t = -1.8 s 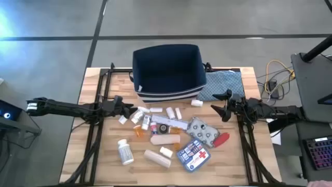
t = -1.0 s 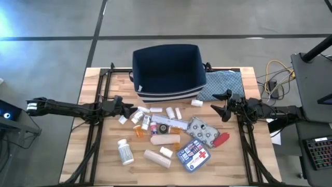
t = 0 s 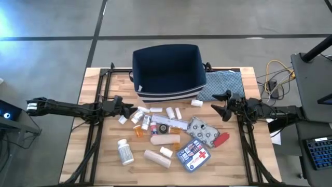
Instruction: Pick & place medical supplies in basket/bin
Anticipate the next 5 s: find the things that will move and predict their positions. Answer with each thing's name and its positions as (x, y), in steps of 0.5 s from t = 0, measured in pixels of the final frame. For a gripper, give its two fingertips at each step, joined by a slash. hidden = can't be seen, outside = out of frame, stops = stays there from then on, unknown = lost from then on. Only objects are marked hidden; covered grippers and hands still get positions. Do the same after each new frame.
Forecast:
robot's right gripper: (211, 105)/(212, 96) (212, 100)/(210, 100) (210, 101)/(207, 104) (206, 111)/(205, 113) (206, 112)/(205, 112) (206, 111)/(205, 111) (206, 112)/(205, 111) (206, 109)/(205, 108) (206, 111)/(205, 110) (204, 111)/(207, 107) (201, 110)/(207, 101)

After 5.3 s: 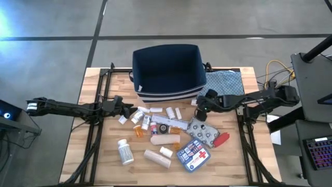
small white pill bottle: (197, 103) hidden hidden (191, 98) (187, 67) (183, 58) (181, 62) (181, 69) (185, 89) (174, 88) (172, 84)
robot's left gripper: (134, 106)/(138, 109) (134, 106)/(138, 109) (134, 106)/(138, 109) (134, 106)/(138, 109) (134, 106)/(138, 109) (134, 106)/(138, 109) (134, 106)/(138, 109) (134, 106)/(138, 109) (134, 106)/(138, 109) (135, 106)/(138, 103) (122, 102)/(130, 104)
robot's right gripper: (196, 109)/(201, 99) (194, 110)/(198, 102) (195, 109)/(197, 105) (190, 109)/(192, 105) (186, 65)/(190, 62) (182, 60)/(186, 57) (180, 67)/(183, 64) (181, 72)/(186, 66) (180, 71)/(189, 61) stops

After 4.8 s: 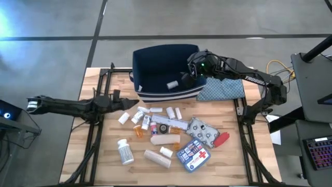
small white pill bottle: (124, 118) hidden hidden hidden hidden (144, 75) (155, 74) (165, 75) (168, 79) stops
robot's left gripper: (137, 101)/(140, 101) (123, 111)/(131, 115) (119, 116)/(127, 122) (122, 120)/(129, 125) (126, 120)/(129, 122) (141, 92)/(146, 98) (141, 67)/(148, 74) (133, 113)/(136, 121) (122, 149)/(129, 150) (115, 161)/(126, 162) (121, 156)/(132, 158)
robot's right gripper: (181, 73)/(190, 63) (181, 74)/(190, 64) (182, 76)/(191, 65) (182, 76)/(190, 65) (182, 75)/(190, 65) (183, 76)/(191, 65) (185, 79)/(193, 67) (190, 89)/(195, 77) (186, 96)/(191, 85) (183, 98)/(188, 86) (184, 98)/(188, 85)

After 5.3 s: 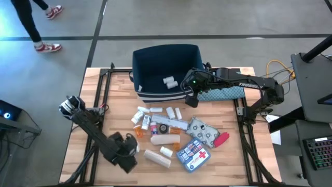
large white supplement bottle: (128, 149) (127, 149) (134, 129) (145, 57) (148, 89) (160, 87) (163, 88) (166, 88) (169, 89) stops
amber pill bottle with white cap: (139, 131) (139, 131) (139, 131) (139, 131) (139, 131) (139, 131) (139, 131) (139, 132) (139, 132) (149, 89) (155, 84)
robot's left gripper: (124, 144)/(130, 155) (127, 143)/(131, 153) (131, 130)/(135, 137) (146, 57)/(154, 63) (135, 72)/(144, 82) (127, 128)/(138, 129) (134, 131)/(143, 130) (134, 132)/(141, 131) (138, 133)/(142, 134) (148, 86)/(152, 89) (144, 72)/(153, 78)
robot's right gripper: (184, 97)/(188, 84) (184, 97)/(188, 85) (185, 86)/(191, 73) (189, 79)/(196, 66) (191, 81)/(199, 70) stops

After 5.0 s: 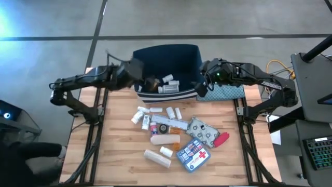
white labelled medicine bottle: (137, 117) (137, 117) hidden hidden hidden (147, 69) (150, 81) (151, 88) stops
robot's left gripper: (144, 72)/(153, 78) (128, 114)/(137, 119) (132, 114)/(140, 118) (134, 115)/(141, 120) (135, 116)/(138, 118) (144, 95)/(148, 100) (140, 65)/(149, 71) (130, 105)/(139, 109) (139, 120)/(147, 121) (142, 121)/(149, 123) (142, 121)/(145, 122)

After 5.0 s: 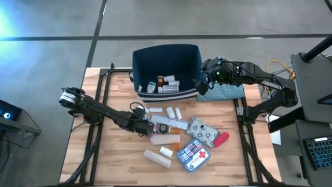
white medicine bottle with printed label: (145, 122) (148, 102) (151, 83) (152, 82) (153, 81) (154, 81) (154, 81) (154, 81) (154, 81) hidden hidden
slim white bottle: (144, 110) (144, 110) (144, 110) hidden hidden hidden (145, 113) (147, 118) (148, 95) (154, 85) (160, 90)
robot's left gripper: (142, 121)/(145, 122) (138, 90)/(141, 92) (140, 57)/(149, 61) (134, 101)/(138, 112) (142, 112)/(144, 121) (144, 106)/(145, 114) (141, 110)/(143, 115) (141, 121)/(141, 121) (146, 96)/(146, 96) (153, 67)/(155, 69) (153, 67)/(159, 75)
robot's right gripper: (193, 80)/(202, 69) (193, 80)/(201, 69) (193, 80)/(202, 69) (195, 82)/(204, 71) (195, 81)/(203, 70) (195, 81)/(203, 70) (195, 81)/(203, 70) (194, 80)/(203, 69) (190, 82)/(196, 69) (191, 83)/(197, 71) (205, 99)/(210, 87)

